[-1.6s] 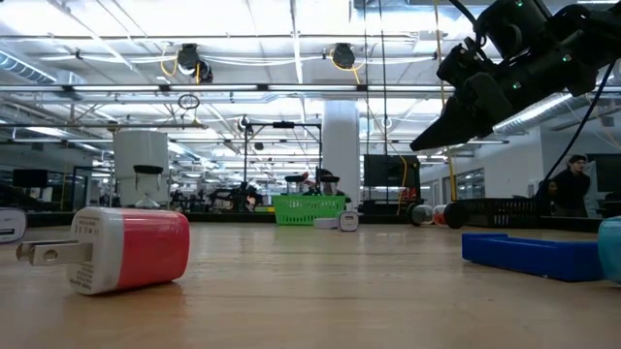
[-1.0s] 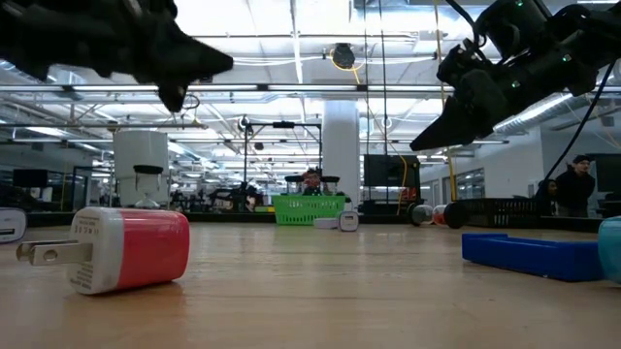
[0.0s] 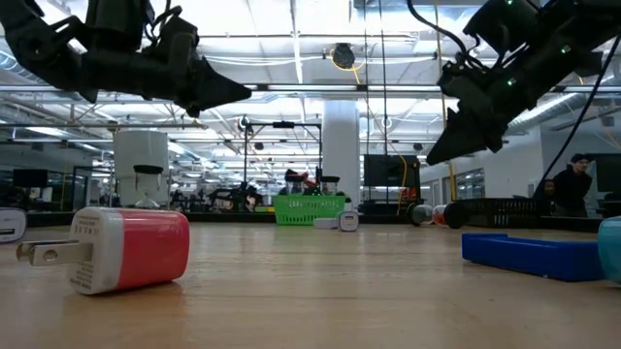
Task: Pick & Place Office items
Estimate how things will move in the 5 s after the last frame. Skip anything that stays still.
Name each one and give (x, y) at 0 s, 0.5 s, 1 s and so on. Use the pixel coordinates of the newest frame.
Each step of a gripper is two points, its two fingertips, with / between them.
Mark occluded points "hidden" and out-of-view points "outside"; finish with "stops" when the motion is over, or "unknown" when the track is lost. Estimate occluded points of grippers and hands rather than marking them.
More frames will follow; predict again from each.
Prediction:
robot's left gripper: (252, 94)/(252, 94) (256, 110)/(256, 109) stops
robot's right gripper: (427, 162)/(427, 162) (442, 153)/(442, 154) (449, 159)/(449, 159) (461, 134)/(463, 135) (545, 138)/(555, 143) (587, 157)/(611, 154) outside (619, 196)/outside (596, 168)/outside (605, 193)/outside outside

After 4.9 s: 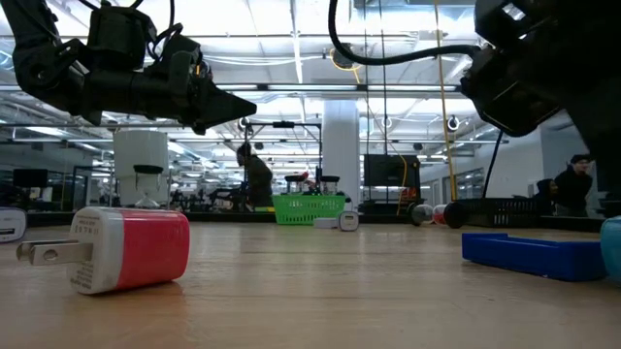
teal USB charger: (614, 250) (616, 249) (619, 248) hidden hidden hidden (479, 148) (490, 172) hidden hidden hidden
robot's right gripper: outside outside outside outside outside outside (497, 142)/(508, 147) (475, 168)/(483, 163) (489, 206)/(498, 203) (480, 202)/(495, 198) (456, 189)/(456, 189)

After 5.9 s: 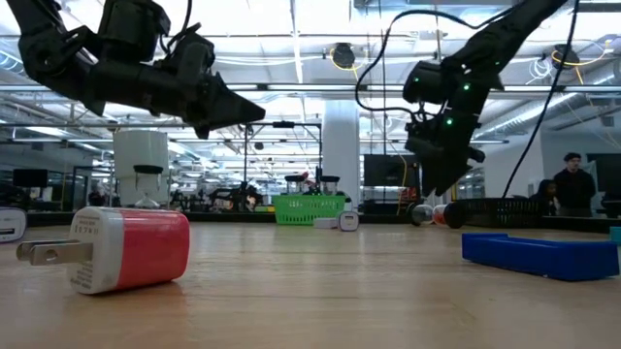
hourglass with red sand: (436, 214) (434, 214) (433, 214) (421, 192) (394, 172) (364, 152) (338, 132) (328, 122) (326, 115) (327, 116) (310, 120)
robot's left gripper: (265, 113)/(265, 112) (265, 110)/(265, 109) (265, 110)/(265, 109) (265, 113)/(265, 111) (275, 114)/(277, 102) (291, 102)/(302, 70) (290, 98)/(301, 65) (301, 106)/(313, 79) (319, 106)/(328, 83) (322, 103)/(328, 85) (301, 88)/(308, 72)
robot's right gripper: (424, 197)/(436, 196) (431, 213)/(446, 213) (432, 222)/(445, 222) (423, 208)/(433, 209) (389, 182)/(394, 186) (356, 156)/(357, 163) (332, 143)/(330, 153) (326, 132)/(322, 141) (325, 127)/(320, 135) (325, 120)/(319, 131) (342, 144)/(338, 153)

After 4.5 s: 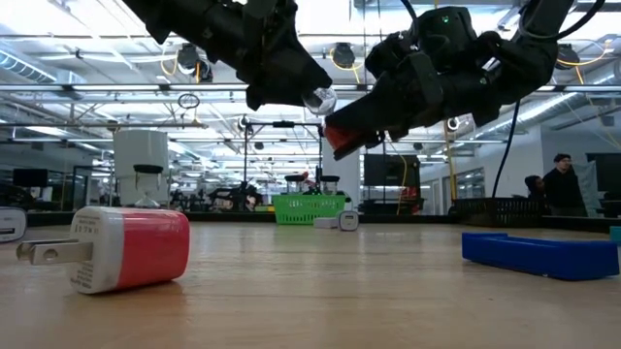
hourglass with red sand: (327, 116) (310, 120) (293, 123) (309, 150) (316, 179) (320, 190) (321, 193) stops
robot's left gripper: (322, 103)/(328, 85) (301, 88)/(308, 72) (283, 112)/(295, 103) (306, 143)/(318, 139) (316, 166)/(330, 165) (319, 174)/(332, 173) (319, 176)/(334, 174) (322, 182)/(338, 180) (317, 167)/(335, 165) (311, 131)/(325, 128) (301, 101)/(304, 100)
robot's right gripper: (325, 120)/(319, 131) (342, 144)/(338, 153) (373, 141)/(373, 143) (373, 141)/(373, 141) (371, 137)/(371, 137) (371, 137)/(371, 137) (371, 137)/(371, 137) (368, 128)/(368, 128) stops

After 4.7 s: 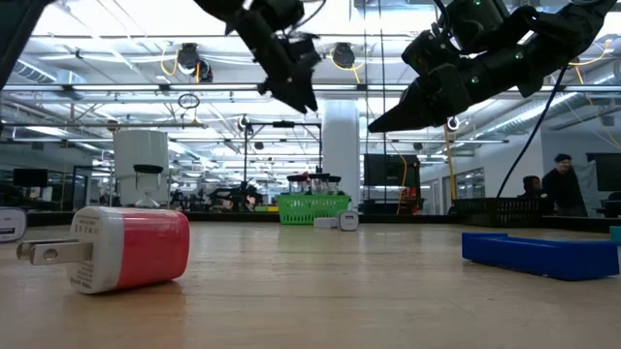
robot's left gripper: (308, 112)/(317, 110) (290, 99)/(292, 98) (270, 105)/(270, 105) (238, 119)/(238, 119) (228, 116)/(228, 116) (228, 117)/(228, 116) (228, 119)/(228, 117) (228, 118)/(228, 117) (228, 119)/(228, 117) stops
robot's right gripper: (368, 127)/(368, 127) (368, 127)/(368, 127) (364, 121)/(364, 121) (390, 133)/(390, 133) (402, 140)/(403, 141) (363, 177)/(380, 183) (330, 197)/(361, 200) (339, 224)/(367, 224) (354, 219)/(357, 219) (344, 183)/(354, 186) (337, 222)/(369, 224)

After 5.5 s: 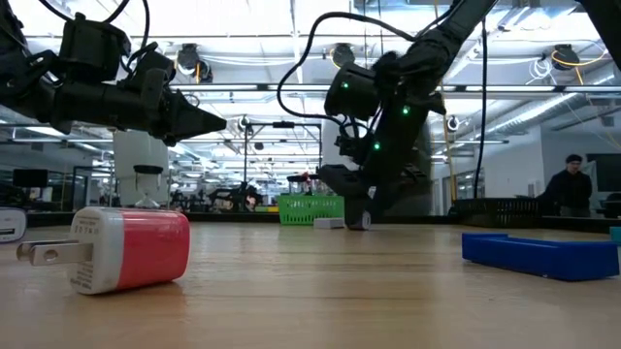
purple and white USB charger: (359, 220) (348, 217) (425, 165) (487, 174) hidden hidden hidden hidden hidden hidden hidden
robot's left gripper: (227, 124)/(227, 123) (227, 124)/(227, 123) (227, 126)/(227, 125) (227, 126)/(227, 125) (227, 126)/(227, 125) (227, 126)/(227, 125) (241, 105)/(241, 103) (271, 93)/(271, 91) (273, 103)/(273, 102) (258, 126)/(258, 126) (233, 136)/(236, 131)
robot's right gripper: (348, 226)/(368, 223) (343, 226)/(355, 225) (384, 177)/(394, 177) (509, 187)/(519, 181) (518, 201)/(528, 196) (511, 196)/(529, 186) (472, 161)/(479, 160) (439, 132)/(439, 132) (435, 117)/(435, 117) (436, 127)/(436, 127) (442, 112)/(442, 112)

